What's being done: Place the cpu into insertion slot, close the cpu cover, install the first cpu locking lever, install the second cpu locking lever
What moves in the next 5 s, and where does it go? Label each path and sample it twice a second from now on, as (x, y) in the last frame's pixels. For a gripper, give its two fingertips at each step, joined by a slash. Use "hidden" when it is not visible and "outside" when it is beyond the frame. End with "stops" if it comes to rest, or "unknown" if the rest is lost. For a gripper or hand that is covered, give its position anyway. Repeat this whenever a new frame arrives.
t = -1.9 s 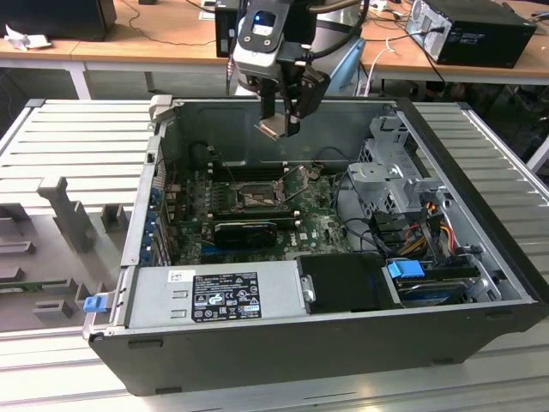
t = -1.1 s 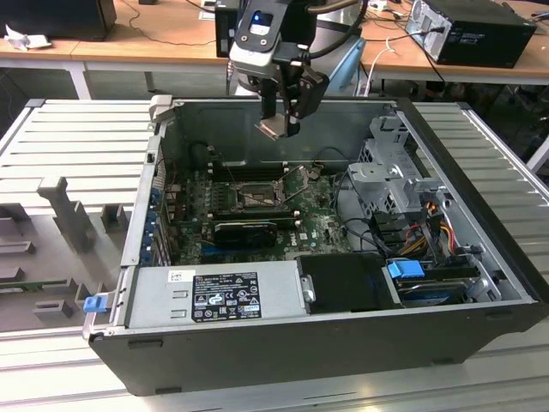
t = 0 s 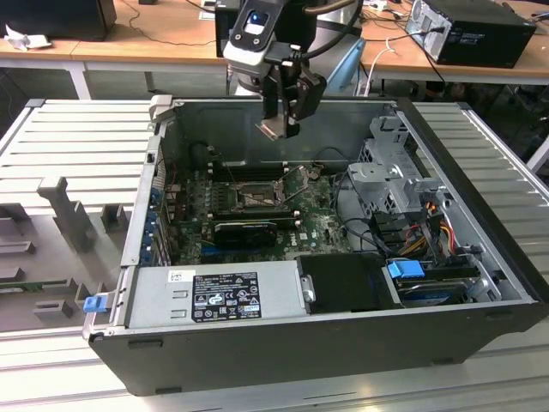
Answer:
square silver CPU chip: (276, 127) (277, 128) (277, 128) (278, 129) (278, 131) (278, 133) (279, 134) (278, 137) (278, 141) (277, 144) (277, 145)
gripper: (289, 137)/(271, 122) (289, 139)/(273, 123) (288, 140)/(274, 123) (288, 140)/(275, 123) (288, 141)/(276, 124) (287, 142)/(277, 124) (287, 143)/(278, 125) (284, 151)/(277, 132) (283, 153)/(278, 135) (282, 157)/(276, 138) (280, 158)/(277, 139)

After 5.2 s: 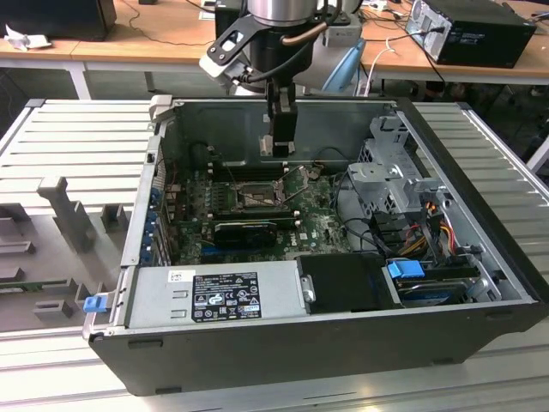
square silver CPU chip: (277, 146) (275, 150) (274, 154) (272, 159) (270, 162) (268, 166) (266, 169) (264, 173) (264, 174) stops
gripper: (280, 158)/(277, 140) (278, 164)/(275, 145) (276, 169)/(273, 150) (274, 171)/(272, 153) (272, 176)/(270, 157) (269, 179)/(267, 161) (266, 183)/(265, 164) (265, 186)/(263, 167) (265, 186)/(263, 168) (265, 190)/(263, 172) (265, 191)/(263, 173)

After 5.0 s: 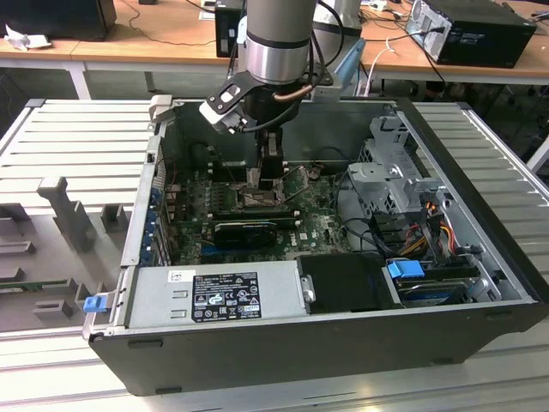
square silver CPU chip: (263, 179) (265, 182) (266, 186) (265, 187) (263, 188) (262, 189) stops
gripper: (265, 191)/(263, 173) (265, 196)/(263, 178) (268, 198)/(265, 180) (267, 201)/(265, 183) (267, 198)/(264, 181) (264, 202)/(261, 184) (260, 203)/(258, 187) (260, 207)/(258, 190) (260, 208)/(258, 191) (260, 209)/(258, 189) (261, 205)/(258, 185)

